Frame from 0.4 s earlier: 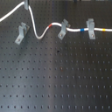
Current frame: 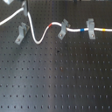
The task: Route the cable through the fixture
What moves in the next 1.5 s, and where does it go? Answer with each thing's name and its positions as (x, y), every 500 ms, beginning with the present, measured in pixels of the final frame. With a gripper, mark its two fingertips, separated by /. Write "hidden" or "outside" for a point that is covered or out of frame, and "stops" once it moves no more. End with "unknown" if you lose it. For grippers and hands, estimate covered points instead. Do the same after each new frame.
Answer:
robot gripper: (26, 16)/(27, 14) (21, 18)/(23, 16) (18, 20)/(19, 18) (15, 21)/(16, 19)

